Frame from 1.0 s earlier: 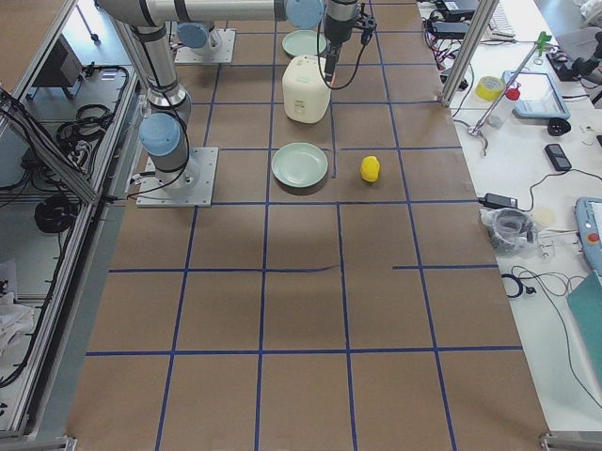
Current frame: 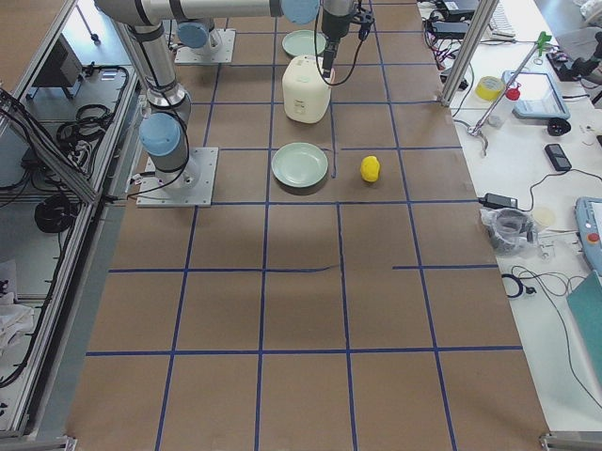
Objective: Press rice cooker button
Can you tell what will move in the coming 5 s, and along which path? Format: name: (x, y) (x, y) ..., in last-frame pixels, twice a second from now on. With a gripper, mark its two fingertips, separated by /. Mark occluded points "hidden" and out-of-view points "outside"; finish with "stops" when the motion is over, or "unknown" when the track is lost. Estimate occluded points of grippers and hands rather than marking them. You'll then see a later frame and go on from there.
white rice cooker lid: (307, 72) (307, 72) (307, 72) (307, 72) (307, 72) (307, 72) (307, 72) (307, 72) (308, 66) (308, 56) (308, 47)
black robot gripper: (325, 78)/(325, 76) (323, 79)/(323, 78) (318, 77)/(318, 75) (313, 74)/(314, 73) (309, 73)/(310, 72) (307, 77)/(308, 76) (305, 80)/(306, 79) (306, 80)/(307, 79) (316, 74)/(316, 72) (324, 81)/(324, 79) (331, 88)/(331, 86)

